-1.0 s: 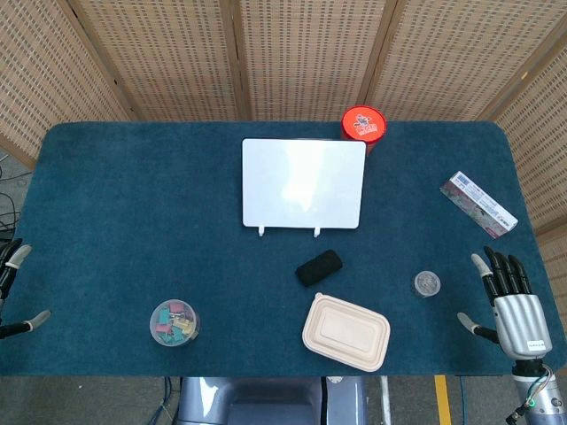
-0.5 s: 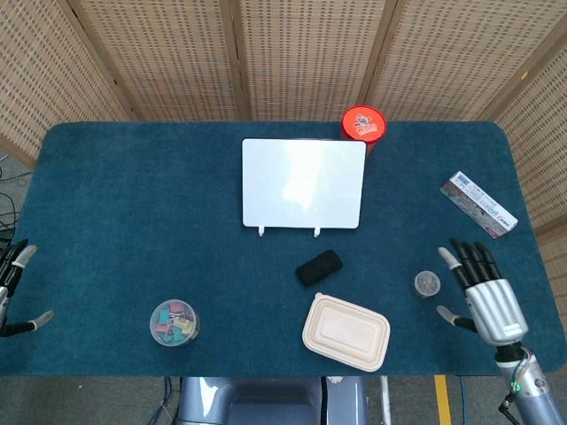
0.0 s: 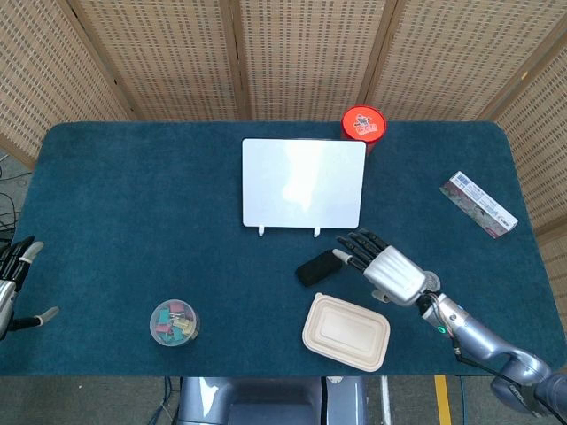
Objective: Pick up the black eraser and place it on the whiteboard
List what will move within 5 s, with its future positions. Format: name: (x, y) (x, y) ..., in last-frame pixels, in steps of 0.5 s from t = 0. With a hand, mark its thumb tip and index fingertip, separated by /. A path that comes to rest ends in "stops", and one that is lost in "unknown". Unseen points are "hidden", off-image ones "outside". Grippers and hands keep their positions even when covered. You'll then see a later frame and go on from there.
black eraser: (319, 267) (319, 267) (319, 267) (319, 267) (314, 265) (311, 214) (310, 192) (308, 191) (310, 191) (313, 192) (315, 194)
right robot hand: (373, 293)/(334, 251) (330, 283)/(293, 256) (322, 280)/(292, 259) (321, 278)/(296, 262) (316, 279)/(291, 257) (312, 229)/(293, 201) (305, 208)/(291, 178) (304, 206)/(289, 177) (305, 207)/(291, 173) (309, 206)/(291, 164) (314, 207)/(295, 157)

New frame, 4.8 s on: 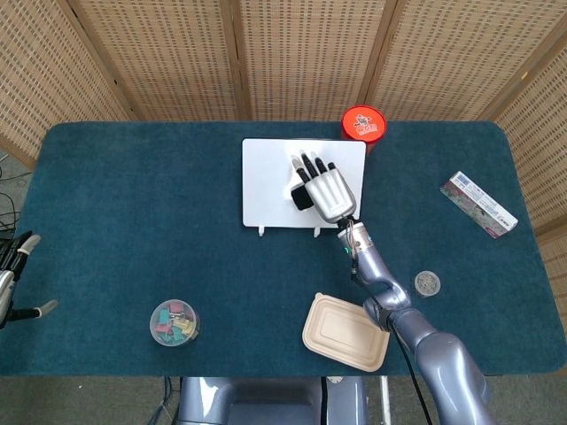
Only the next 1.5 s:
right robot hand: (312, 206)/(293, 158) (317, 208)/(297, 157) (329, 210)/(310, 160) (404, 270)/(402, 204)

